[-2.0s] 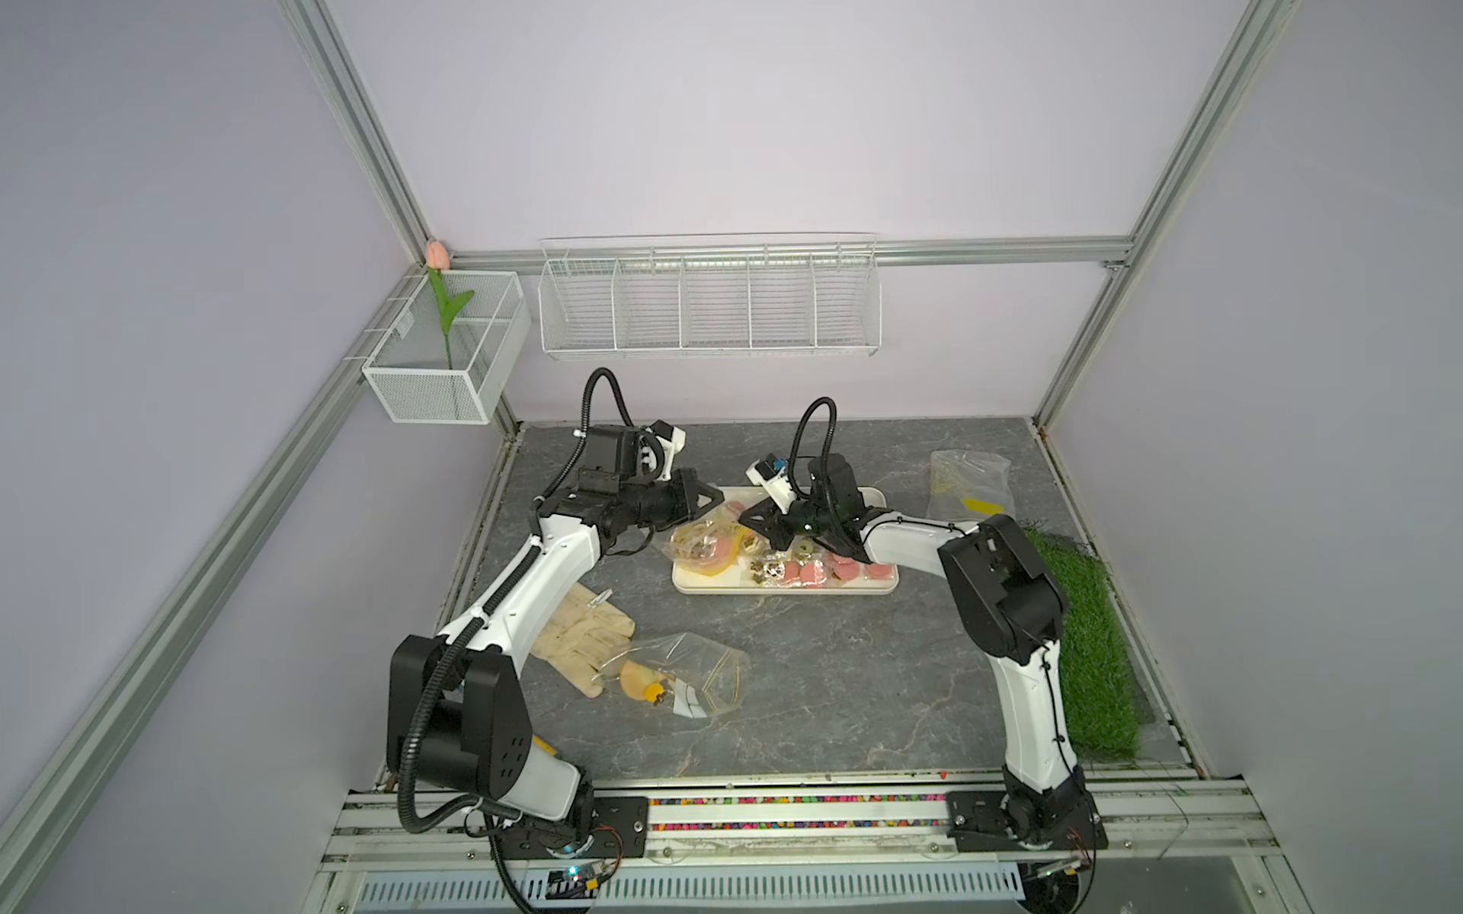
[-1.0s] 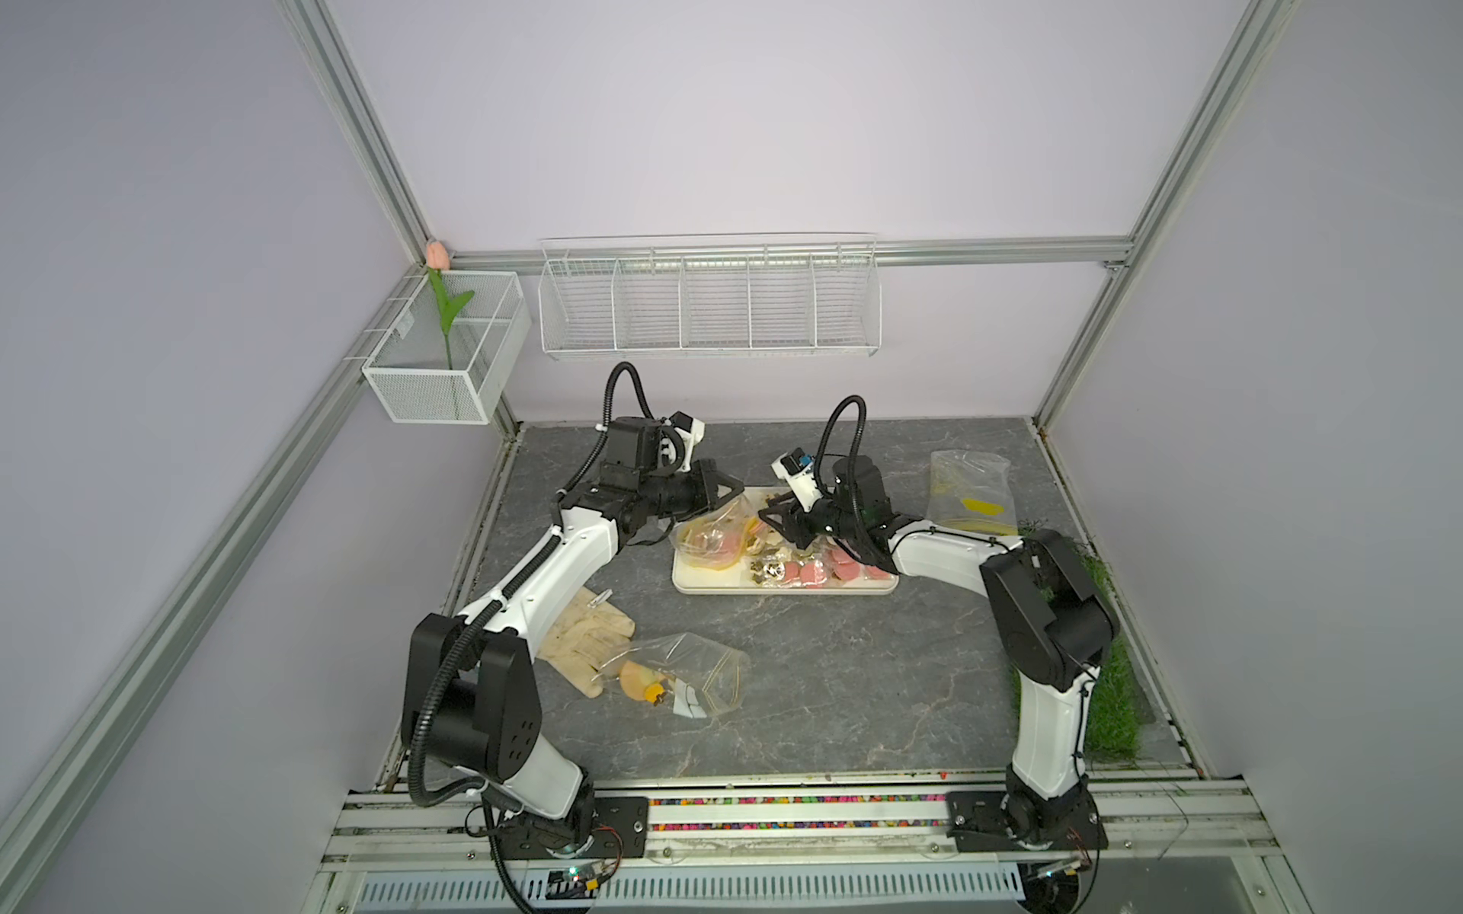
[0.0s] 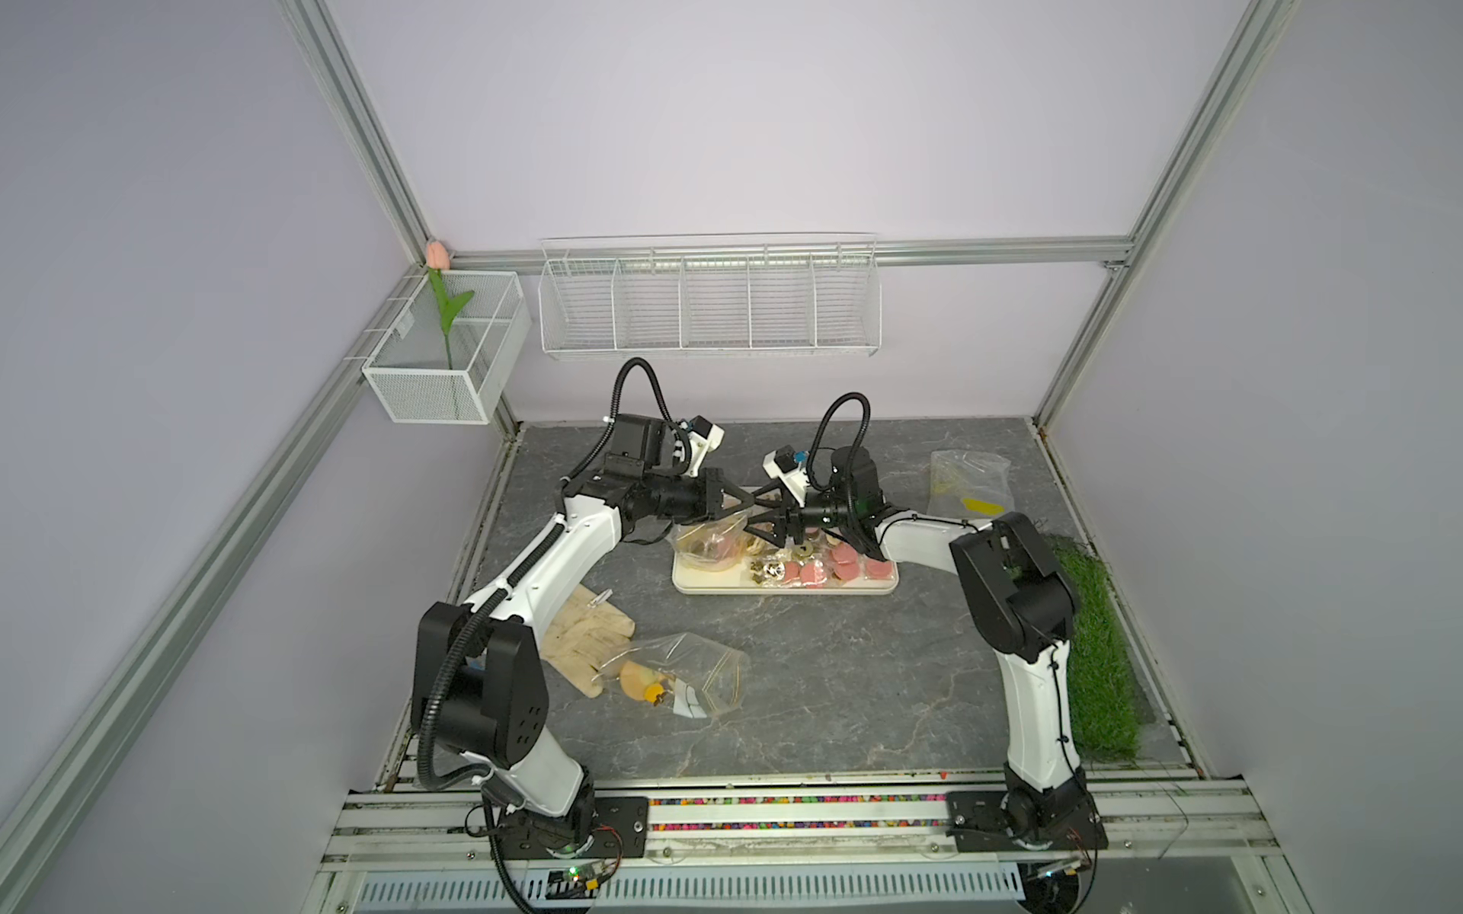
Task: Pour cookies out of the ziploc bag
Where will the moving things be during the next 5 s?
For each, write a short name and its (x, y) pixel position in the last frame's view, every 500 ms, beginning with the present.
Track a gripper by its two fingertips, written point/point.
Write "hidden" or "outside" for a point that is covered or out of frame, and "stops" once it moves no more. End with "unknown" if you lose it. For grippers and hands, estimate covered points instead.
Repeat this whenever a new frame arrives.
clear ziploc bag with yellow seal: (716, 542) (716, 542) (717, 542) (720, 539) (720, 533) (718, 535) (720, 530) (723, 527) (730, 521) stops
robot's left gripper: (752, 502)/(753, 502) (753, 506)/(754, 505) (749, 506)/(750, 505) (750, 497)/(751, 497) (758, 482)/(759, 482) (761, 487)/(762, 486) (761, 474)/(762, 474) (765, 469)/(766, 468) (770, 453)/(771, 452) (771, 449)/(772, 449) (761, 439)/(762, 438)
robot's right gripper: (739, 524)/(747, 499) (739, 520)/(741, 513) (741, 513)/(741, 512) (754, 507)/(755, 505) (755, 510)/(762, 500) (753, 519)/(768, 497) (755, 530)/(773, 504) (763, 528)/(783, 501) (774, 529)/(797, 502) (782, 537)/(806, 510) (783, 536)/(807, 510)

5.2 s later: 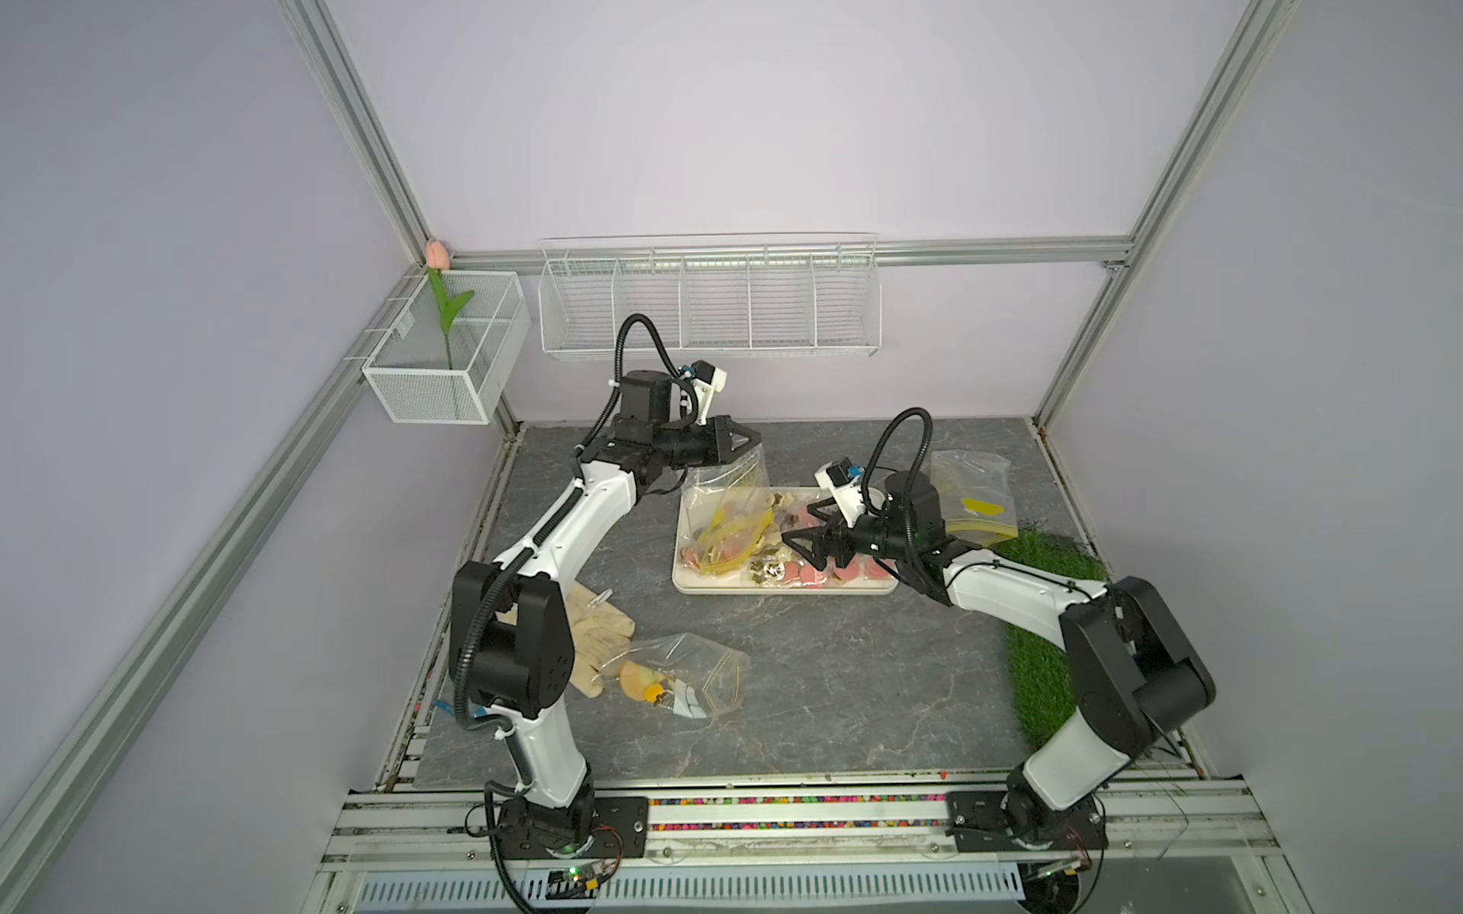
clear ziploc bag with yellow seal: (731, 516) (727, 519) (722, 521) (727, 523) (736, 521) (757, 521) (840, 598) (871, 644) (872, 652) (864, 653) (857, 655)
robot's left gripper: (760, 439)/(761, 439) (747, 442)/(749, 442) (745, 445)/(747, 445) (752, 449)/(754, 449) (761, 458)/(762, 458) (779, 480)/(780, 480) (833, 550)/(834, 550) (866, 601)/(867, 601) (842, 601)/(856, 602) (776, 580)/(824, 586) (635, 522)/(693, 516)
robot's right gripper: (782, 537)/(807, 510) (781, 539)/(805, 512) (781, 540)/(804, 513) (782, 540)/(806, 511) (790, 551)/(815, 520) (822, 545)/(859, 520) (885, 544)/(935, 536) (925, 553)/(982, 554) (929, 556)/(986, 558) (927, 560)/(982, 559) (924, 555)/(978, 549)

